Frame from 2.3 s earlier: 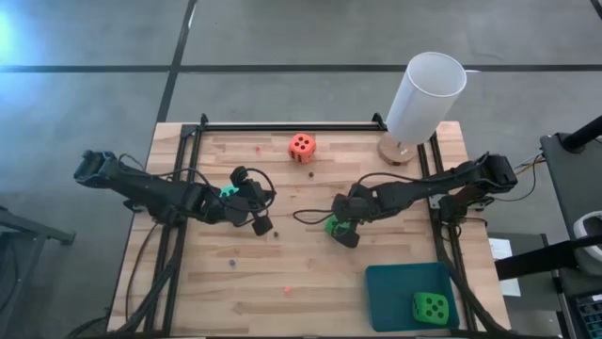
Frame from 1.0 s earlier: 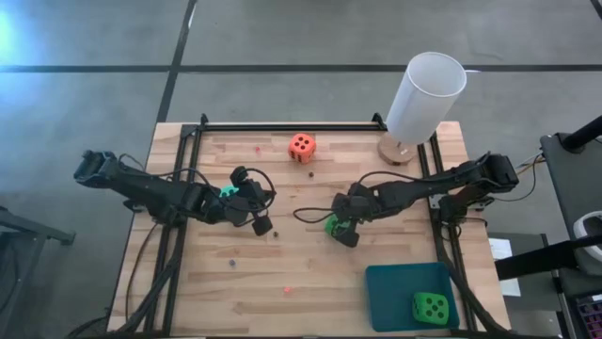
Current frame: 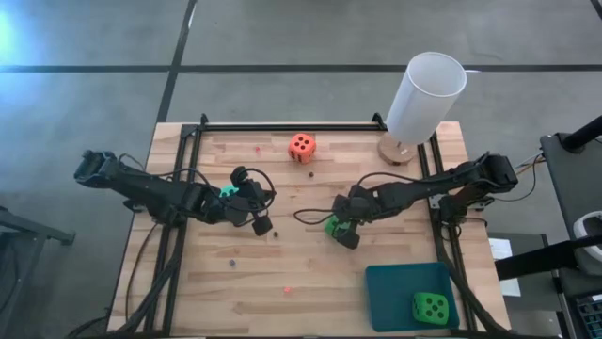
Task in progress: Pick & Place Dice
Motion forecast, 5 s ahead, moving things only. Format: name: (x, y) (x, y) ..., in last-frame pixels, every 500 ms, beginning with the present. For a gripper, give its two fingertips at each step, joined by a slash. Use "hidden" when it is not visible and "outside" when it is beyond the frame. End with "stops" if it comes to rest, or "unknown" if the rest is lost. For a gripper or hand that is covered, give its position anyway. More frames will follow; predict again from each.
green foam die: (339, 225) (339, 225) (339, 225) (339, 225) (339, 225) (339, 225) (340, 225) (342, 225) (352, 223) (374, 228) (399, 244)
robot's right gripper: (337, 232)/(343, 210) (337, 232)/(344, 210) (338, 233)/(344, 211) (338, 233)/(344, 211) (338, 233)/(344, 211) (339, 232)/(345, 212) (339, 231)/(345, 212) (342, 230)/(347, 212) (351, 227)/(356, 208) (372, 234)/(376, 214) (401, 254)/(401, 232)

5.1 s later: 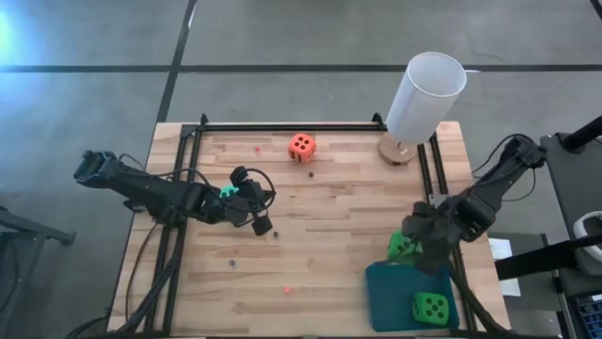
green foam die: (404, 248) (422, 268) (431, 278) (432, 281) (435, 283) (435, 283) (433, 284) (428, 285) stops
robot's right gripper: (406, 257)/(406, 235) (430, 280)/(427, 256) (433, 286)/(430, 261) (436, 289)/(432, 264) (438, 294)/(433, 268) (439, 293)/(433, 268) (440, 296)/(434, 269) (439, 297)/(434, 269) (412, 303)/(407, 275) (413, 314)/(408, 286) (419, 315)/(415, 287)

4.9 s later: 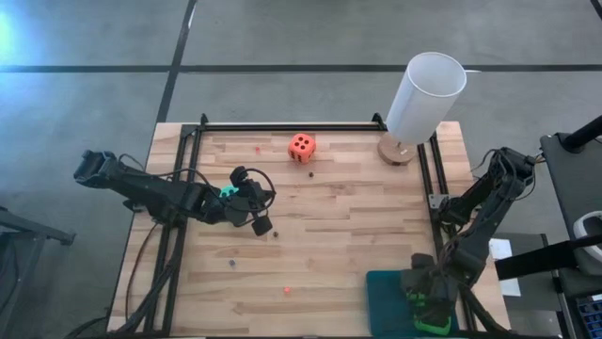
turquoise foam die: (230, 201) (230, 201) (230, 201) (230, 201) (230, 201) (230, 201) (230, 201) hidden (232, 199) (236, 197) (249, 191)
robot's left gripper: (275, 192)/(276, 193) (275, 192)/(276, 193) (275, 192)/(276, 193) (275, 192)/(276, 193) (275, 192)/(276, 193) (275, 192)/(276, 193) (264, 193)/(264, 194) (239, 193)/(239, 193) (217, 211)/(217, 211) (218, 202)/(218, 202) (248, 201)/(248, 201)
robot's right gripper: (417, 314)/(413, 286) (423, 316)/(417, 288) (390, 286)/(387, 257) (361, 246)/(367, 219) (355, 227)/(365, 202) stops

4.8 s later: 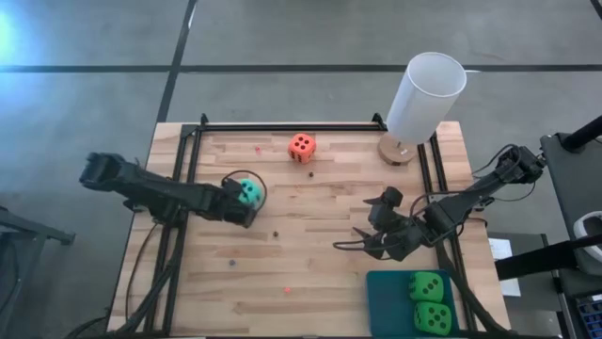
turquoise foam die: (247, 192) (251, 189) (262, 189) (273, 188) (273, 189) (273, 189) (273, 190) (275, 191) (279, 192) (284, 195) (290, 197)
robot's left gripper: (238, 202)/(238, 202) (233, 197)/(233, 197) (245, 189)/(245, 189) (263, 191)/(263, 191) (257, 178)/(257, 178) (258, 178)/(258, 178) (261, 180)/(261, 180) (262, 180)/(262, 180) (264, 183)/(264, 183) (269, 191)/(269, 191) (276, 195)/(276, 195)

